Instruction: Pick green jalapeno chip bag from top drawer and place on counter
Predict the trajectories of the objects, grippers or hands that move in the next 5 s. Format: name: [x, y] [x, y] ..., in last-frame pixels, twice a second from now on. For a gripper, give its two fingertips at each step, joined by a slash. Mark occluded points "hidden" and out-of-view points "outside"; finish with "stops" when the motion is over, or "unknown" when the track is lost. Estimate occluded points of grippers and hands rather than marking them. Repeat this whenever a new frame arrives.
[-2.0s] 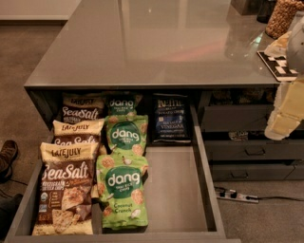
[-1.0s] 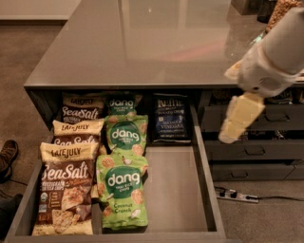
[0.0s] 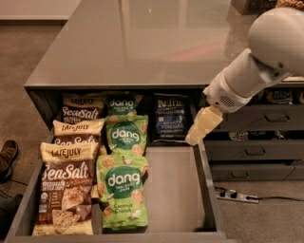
blue Kettle chip bag: [171, 119] [171, 119] [171, 119] [171, 119] [171, 119] [171, 119] [171, 119] [171, 119] [171, 119] [172, 122] [171, 125]
green Dang rice chip bag: [126, 141] [126, 141] [126, 141] [126, 141] [126, 141] [126, 141] [126, 141] [126, 141] [126, 141] [129, 140] [133, 138]
green Dang rice chip bag: [123, 191] [123, 191] [123, 191] [123, 191] [123, 191] [123, 191] [123, 191] [123, 191] [124, 191] [126, 192] [130, 192]
robot gripper: [190, 142]/[204, 92] [184, 145]/[206, 102] [177, 140]/[204, 103] [172, 138]/[200, 102] [161, 129]/[189, 99] [152, 124]/[182, 98] [146, 129]/[181, 103] [144, 132]/[179, 108] [142, 133]/[178, 111] [146, 132]/[175, 114] [153, 127]/[169, 118]

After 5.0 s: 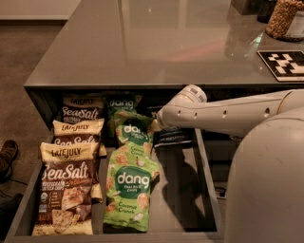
robot gripper: [153, 127]/[169, 118] [158, 123]/[163, 120] [159, 121]/[163, 118] [160, 118]/[164, 115] [163, 113]/[167, 111] [163, 113]/[166, 111] [162, 113]/[167, 111] [157, 116]/[174, 109] [154, 119]/[179, 109] [153, 123]/[182, 110] [152, 127]/[186, 112]

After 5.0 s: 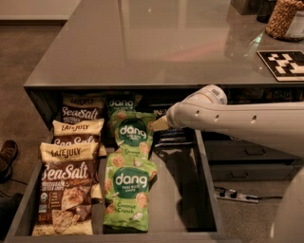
blue Kettle chip bag: [172, 126] [172, 126] [172, 126] [172, 125] [172, 125] [171, 125] [171, 124] [171, 124] [171, 124] [177, 123] [185, 122]
robot gripper: [152, 127]/[186, 112] [156, 125]/[183, 113] [157, 127]/[183, 116] [158, 130]/[184, 118] [157, 131]/[183, 119] [157, 131]/[180, 120] [160, 129]/[173, 122] [160, 128]/[169, 123] [161, 128]/[167, 124] [168, 128]/[174, 124] [178, 129]/[183, 126]

